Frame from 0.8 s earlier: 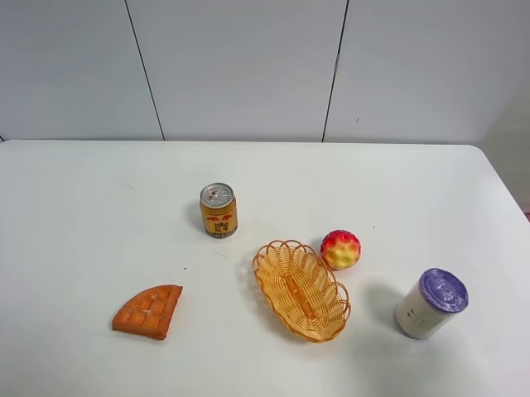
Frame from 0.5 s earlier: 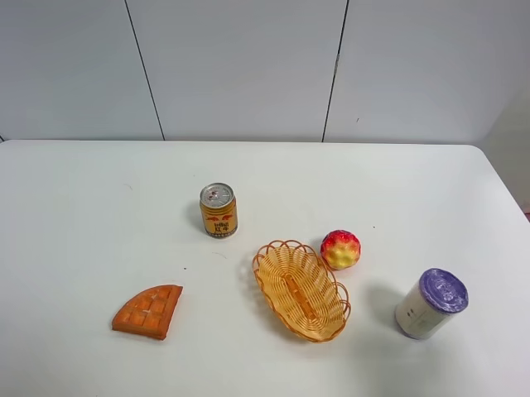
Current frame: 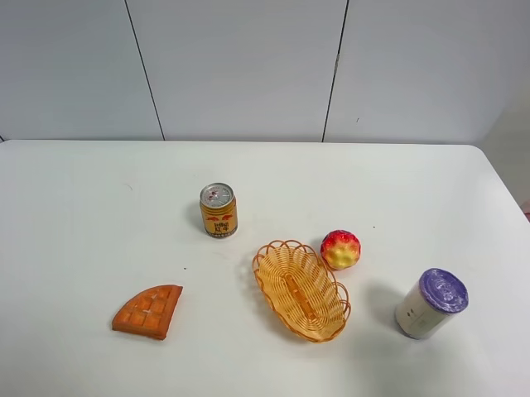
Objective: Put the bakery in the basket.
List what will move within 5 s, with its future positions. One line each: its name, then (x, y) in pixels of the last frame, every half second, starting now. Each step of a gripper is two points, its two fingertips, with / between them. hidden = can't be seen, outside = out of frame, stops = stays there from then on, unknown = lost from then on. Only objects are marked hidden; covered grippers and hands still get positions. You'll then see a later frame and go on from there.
brown waffle wedge: (149, 311) (149, 311) (149, 311) (149, 311) (149, 311) (149, 311) (149, 311) (149, 311) (152, 308) (183, 275) (214, 242)
black robot gripper: outside outside outside (117, 281)/(134, 290) (120, 296)/(152, 312) (119, 301)/(159, 318) (117, 306)/(165, 323) (122, 309)/(168, 326) (132, 305)/(168, 318) (161, 275)/(196, 289) (191, 244)/(224, 259)

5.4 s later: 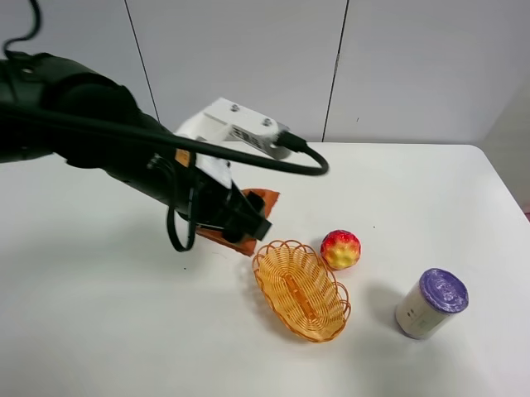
brown waffle wedge: (237, 218) (266, 278) (276, 281) (287, 281) (295, 283) stops
black robot gripper: (213, 222)/(244, 238) (247, 278)/(279, 293) (258, 281)/(292, 295) (270, 277)/(305, 291) (253, 257)/(286, 271) (173, 202)/(200, 214) (92, 148)/(114, 157) outside outside outside outside

